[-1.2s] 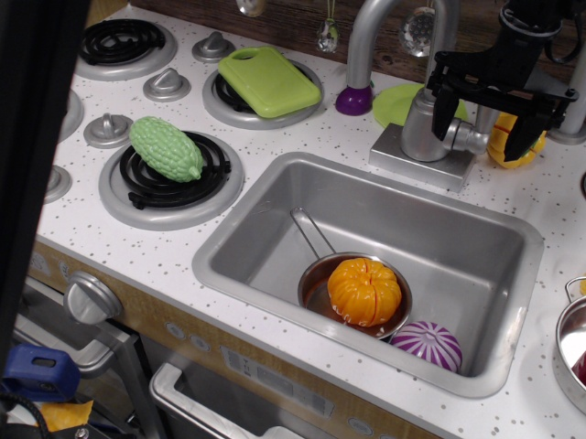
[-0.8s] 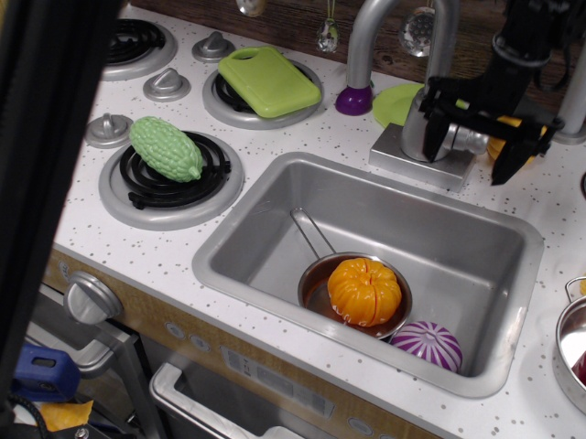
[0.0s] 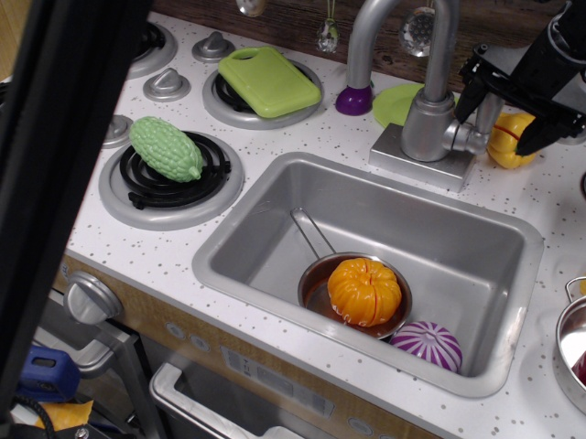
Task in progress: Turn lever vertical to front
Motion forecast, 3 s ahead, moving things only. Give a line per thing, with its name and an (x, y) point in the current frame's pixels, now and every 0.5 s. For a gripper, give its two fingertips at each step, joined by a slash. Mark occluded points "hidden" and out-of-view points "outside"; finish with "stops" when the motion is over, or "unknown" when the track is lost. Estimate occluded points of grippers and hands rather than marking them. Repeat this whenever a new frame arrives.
gray faucet lever: (481, 121) (481, 121) (481, 121) (481, 121) (478, 126) (473, 135) (464, 156)
black robot gripper: (459, 122)/(519, 155) (445, 111)/(504, 140) (449, 105)/(505, 135) (462, 111)/(502, 129) (461, 128)/(497, 139) (454, 153)/(491, 160) (444, 206)/(476, 212)

